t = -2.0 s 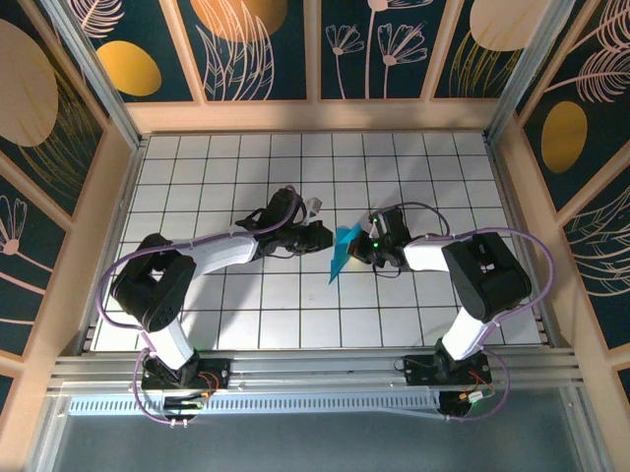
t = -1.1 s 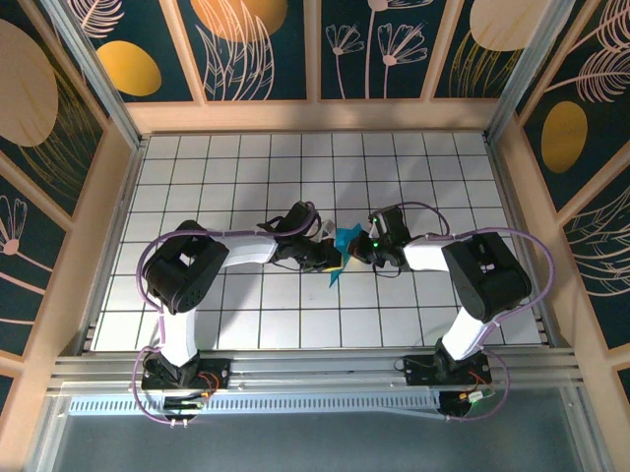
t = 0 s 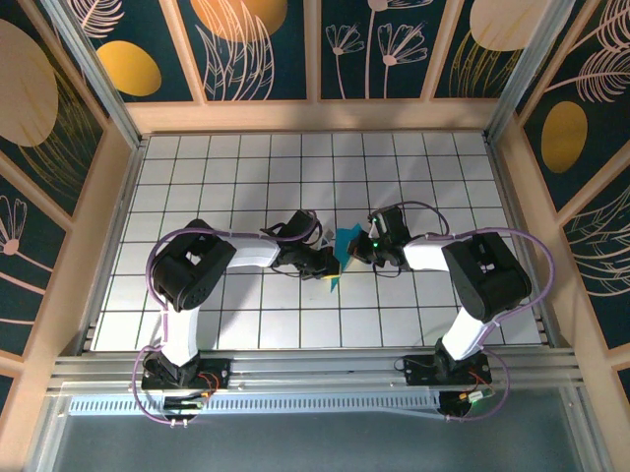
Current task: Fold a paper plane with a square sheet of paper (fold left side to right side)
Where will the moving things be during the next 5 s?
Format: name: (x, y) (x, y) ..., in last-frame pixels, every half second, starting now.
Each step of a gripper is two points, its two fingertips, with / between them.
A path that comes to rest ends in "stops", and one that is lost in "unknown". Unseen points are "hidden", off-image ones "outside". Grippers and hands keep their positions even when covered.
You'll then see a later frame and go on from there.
robot's right gripper: (350, 252)/(350, 252) (350, 252)/(350, 252) (352, 252)/(352, 252) (347, 252)/(347, 253) (344, 257)/(344, 257) (347, 256)/(347, 256) (354, 248)/(354, 248) (360, 240)/(361, 240) (369, 230)/(369, 230) (380, 214)/(380, 215) (345, 253)/(345, 253)

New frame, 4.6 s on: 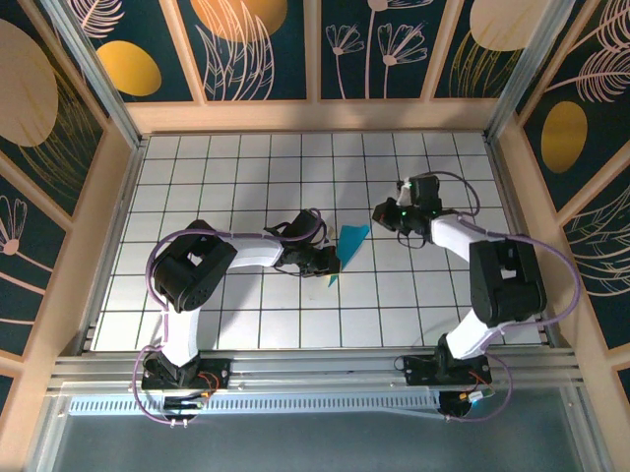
robot's right gripper: (373, 217)/(373, 217) (342, 255)/(342, 255) (341, 261)/(341, 261) stops

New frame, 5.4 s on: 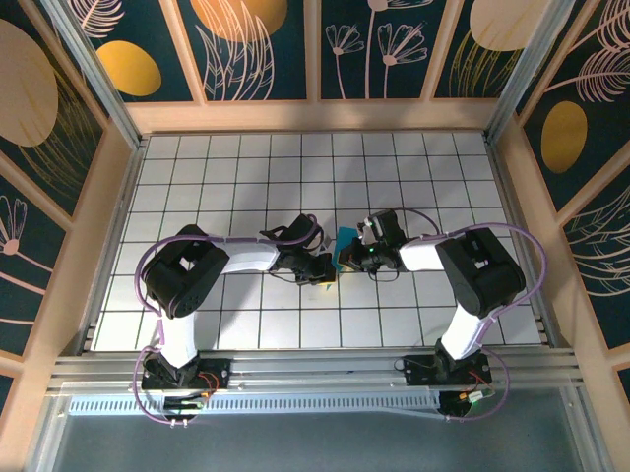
robot's left gripper: (333, 281)/(333, 281) (333, 281)/(333, 281) (332, 282)/(332, 282) (330, 284)/(330, 284) (325, 289)/(325, 289) (319, 284)/(319, 284) (335, 272)/(335, 272) (337, 274)/(337, 274) (336, 276)/(336, 276) (335, 279)/(335, 279) (322, 294)/(322, 294)

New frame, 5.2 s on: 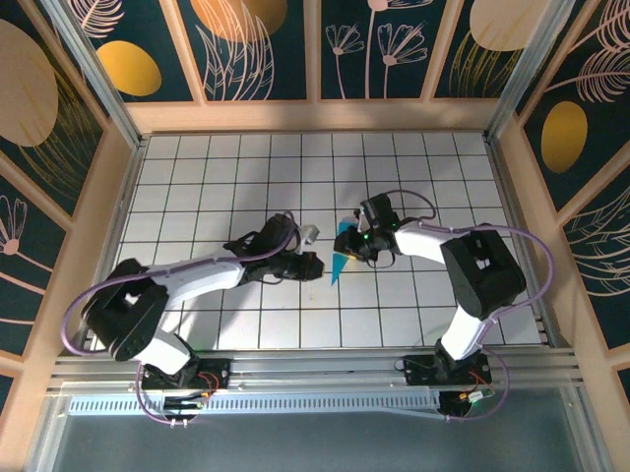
blue paper plane: (345, 245) (345, 245) (345, 245) (347, 246) (349, 247) (349, 247) (343, 231) (343, 205) (329, 207) (325, 212) (324, 216)
robot's left gripper: (322, 272)/(323, 272) (275, 228)/(288, 225) (256, 229)/(271, 225) (256, 229)/(271, 225) (256, 229)/(272, 225) (256, 229)/(272, 225) (249, 226)/(269, 220) (258, 214)/(273, 205) (290, 212)/(299, 206) (304, 210)/(311, 205) (309, 211)/(309, 211)
robot's right gripper: (336, 250)/(344, 254) (337, 233)/(359, 238) (335, 241)/(353, 245) (344, 244)/(355, 246) (347, 246)/(354, 247) (348, 247)/(353, 247) (349, 235)/(349, 235) (355, 203)/(355, 203) (339, 212)/(339, 212) (336, 213)/(336, 213) (337, 219)/(337, 219)

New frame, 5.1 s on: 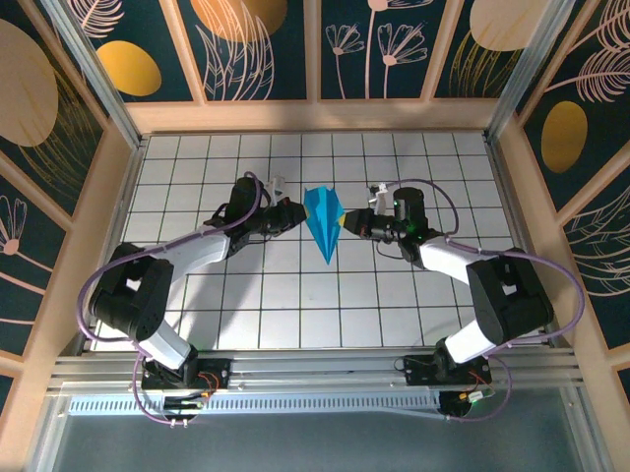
blue paper plane: (324, 216) (324, 223) (325, 230) (325, 237) (325, 238) (325, 239) (325, 239) (323, 242) stops
robot's left gripper: (308, 214)/(308, 214) (310, 231)/(310, 231) (312, 230)/(312, 230) (313, 232)/(313, 232) (313, 233)/(313, 233) (313, 234)/(313, 234) (313, 235)/(313, 235) (313, 237)/(313, 237) (313, 238)/(313, 238) (307, 240)/(312, 236) (283, 221)/(294, 214)
robot's right gripper: (340, 221)/(340, 221) (344, 223)/(354, 227) (326, 245)/(340, 251) (323, 250)/(336, 257) (319, 247)/(332, 254) (312, 247)/(326, 252) (317, 251)/(330, 255) (322, 254)/(331, 255) (320, 259)/(327, 260) stops

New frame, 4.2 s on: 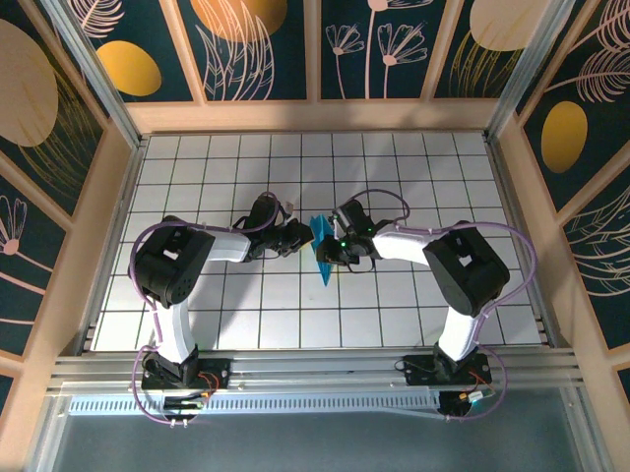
blue paper plane: (322, 245) (321, 245) (319, 245) (322, 221) (325, 191) (326, 190) (328, 196) stops
robot's left gripper: (312, 239)/(314, 238) (301, 235)/(310, 229) (266, 216)/(278, 208) (216, 206)/(239, 194) (199, 217)/(227, 205) (204, 219)/(232, 207) (211, 220)/(239, 210) stops
robot's right gripper: (319, 259)/(325, 259) (323, 259)/(328, 260) (320, 260)/(323, 260) (320, 236)/(320, 236) (330, 198)/(330, 198) (330, 203)/(330, 203) (331, 205)/(331, 205) (328, 207)/(333, 207) (326, 207)/(336, 207) (327, 207)/(337, 208) (327, 202)/(338, 203)

